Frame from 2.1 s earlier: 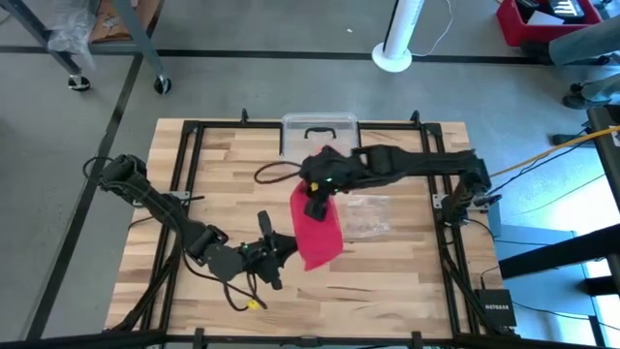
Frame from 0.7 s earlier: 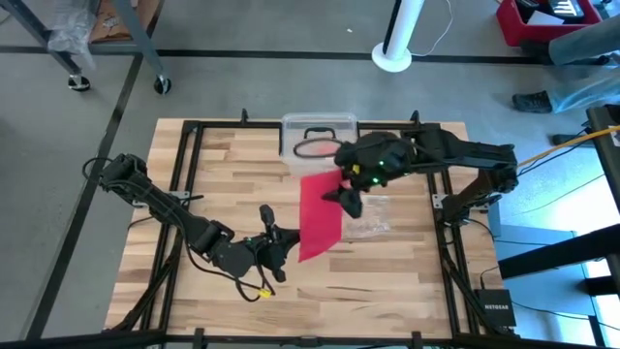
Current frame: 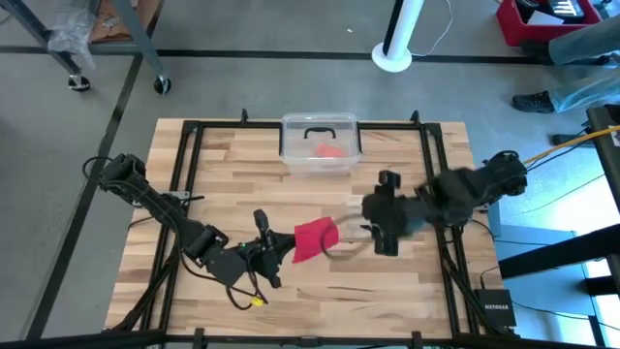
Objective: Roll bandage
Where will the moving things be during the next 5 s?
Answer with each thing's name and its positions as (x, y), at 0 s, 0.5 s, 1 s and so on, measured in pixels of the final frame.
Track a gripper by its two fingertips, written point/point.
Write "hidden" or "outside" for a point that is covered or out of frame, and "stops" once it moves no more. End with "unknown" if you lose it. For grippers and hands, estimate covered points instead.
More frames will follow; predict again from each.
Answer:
red bandage: (315, 238) (315, 248) (316, 248) (318, 248) (320, 247) (318, 247) (313, 247) (315, 244) (315, 253) (315, 262) (316, 218)
robot's right gripper: (360, 225)/(362, 205) (359, 241)/(361, 221) (341, 257)/(342, 238) (329, 258)/(329, 241) (323, 261)/(323, 247) (326, 256)/(326, 254) (325, 260)/(325, 258) (334, 268)/(332, 252) (322, 264)/(321, 251) (322, 290)/(322, 290) (322, 195)/(322, 194)

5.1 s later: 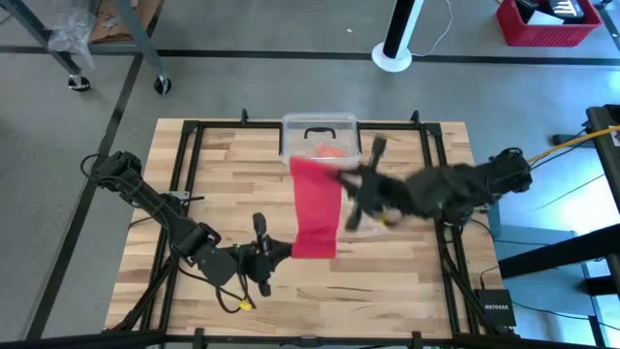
red bandage: (316, 209) (312, 223) (310, 232) (309, 237) (302, 249) (303, 248) (305, 246) (307, 244) (308, 247) (313, 254) (318, 258)
robot's left gripper: (299, 249)/(299, 249) (280, 266)/(280, 266) (281, 263)/(281, 263) (281, 263)/(281, 263) (281, 262)/(281, 263) (286, 253)/(286, 253) (288, 249)/(288, 249) (291, 248)/(291, 248) (289, 246)/(289, 246) (289, 234)/(289, 234) (298, 225)/(298, 225)
robot's right gripper: (323, 171)/(323, 170) (318, 163)/(318, 162) (322, 181)/(324, 174) (337, 195)/(341, 180) (351, 236)/(351, 218) (346, 245)/(346, 229) (327, 255)/(326, 239) (317, 265)/(315, 249) (313, 267)/(313, 265) (318, 292)/(318, 291) (316, 307)/(316, 306)

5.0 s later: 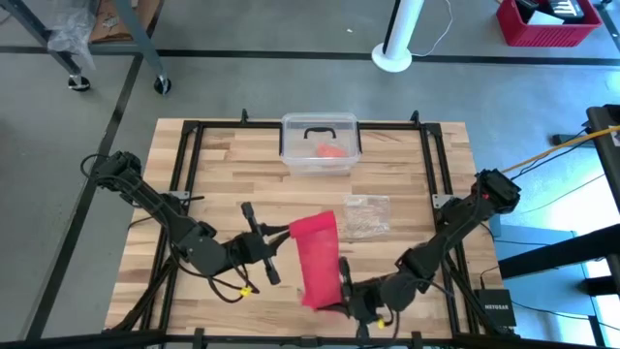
red bandage: (318, 258) (321, 258) (319, 249) (313, 222) (314, 213) (317, 215) (320, 212) (322, 217) (322, 226) (322, 232) (322, 234)
robot's left gripper: (298, 225)/(298, 225) (303, 222)/(303, 222) (308, 230)/(308, 230) stops
robot's right gripper: (316, 307)/(316, 306) (318, 312)/(318, 311) (316, 280)/(316, 279) (296, 194)/(296, 193) (296, 172)/(296, 171) (300, 186)/(304, 173) (312, 198)/(317, 185) (337, 196)/(342, 182) (359, 211)/(363, 194) (358, 248)/(361, 228) (338, 256)/(340, 237)

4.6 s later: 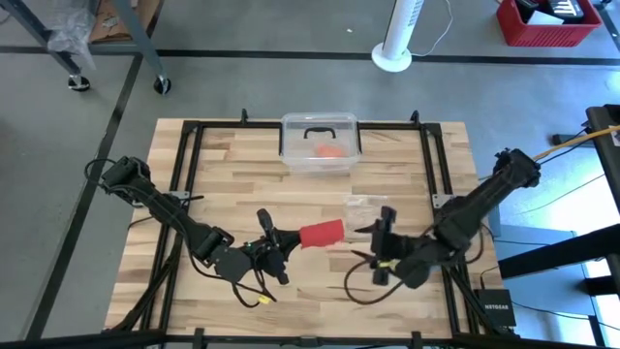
red bandage: (322, 234) (322, 235) (322, 238) (322, 239) (330, 244) (321, 236) (325, 233) (318, 254) (318, 265) stops
robot's left gripper: (307, 234)/(307, 234) (307, 234)/(307, 234) (307, 233)/(307, 233) (310, 251)/(310, 251) (302, 283)/(302, 284) (297, 267)/(297, 267) (297, 267)/(297, 267) (300, 261)/(300, 261) (294, 262)/(294, 263) (300, 256)/(300, 256) (300, 257)/(301, 257)
robot's right gripper: (352, 250)/(355, 231) (336, 258)/(338, 239) (332, 257)/(332, 256) (327, 227)/(328, 226) (332, 187)/(333, 185) (326, 196)/(329, 185) (349, 191)/(353, 177) (343, 212)/(345, 197) (364, 248)/(363, 232) (359, 281)/(356, 266) (341, 268)/(340, 252)

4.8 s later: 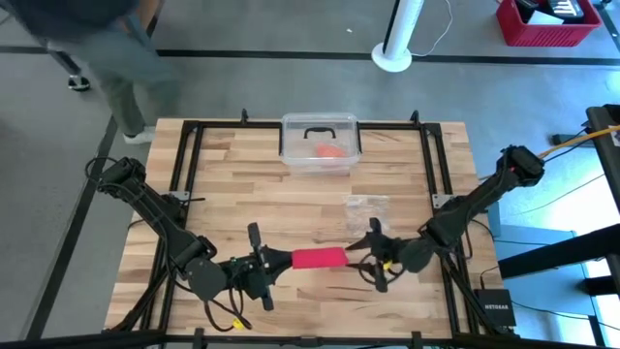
red bandage: (319, 258) (318, 272) (317, 287) (316, 273) (314, 262) (315, 262) (317, 262) (323, 265) (329, 268) (331, 262) (328, 243)
robot's left gripper: (300, 257)/(300, 257) (301, 257)/(301, 258) (303, 293)/(303, 294) (294, 291)/(294, 291) (297, 261)/(297, 261) (297, 261)/(297, 261) (298, 258)/(298, 259) (305, 226)/(306, 226) (308, 221)/(308, 222) (313, 240)/(313, 240) (311, 251)/(311, 251)
robot's right gripper: (347, 266)/(346, 251) (334, 257)/(335, 243) (333, 239)/(333, 239) (332, 244)/(332, 244) (334, 263)/(333, 248) (326, 276)/(325, 259) (327, 275)/(327, 273) (332, 306)/(332, 306) (333, 329)/(333, 329) (319, 280)/(319, 279) (310, 175)/(310, 175)

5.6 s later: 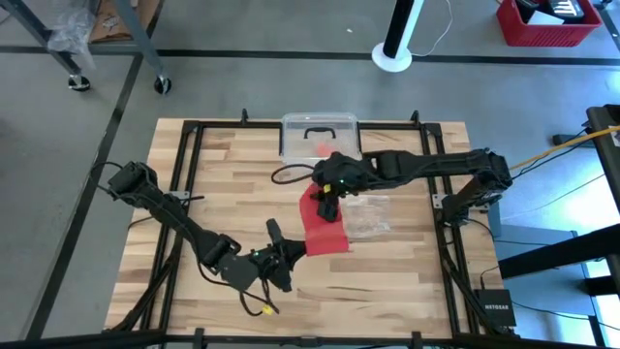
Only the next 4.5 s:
red bandage: (325, 220) (330, 213) (331, 211) (332, 214) (333, 222) (331, 242) (321, 253) (318, 251) (320, 250) (317, 256)
robot's right gripper: (310, 195)/(313, 185) (308, 186)/(316, 172) (325, 198)/(331, 184) (318, 192)/(325, 177) (323, 177)/(332, 163) (342, 172)/(351, 157) (359, 220)/(362, 201) (345, 251)/(346, 232) (326, 257)/(326, 242) (323, 257)/(323, 256)

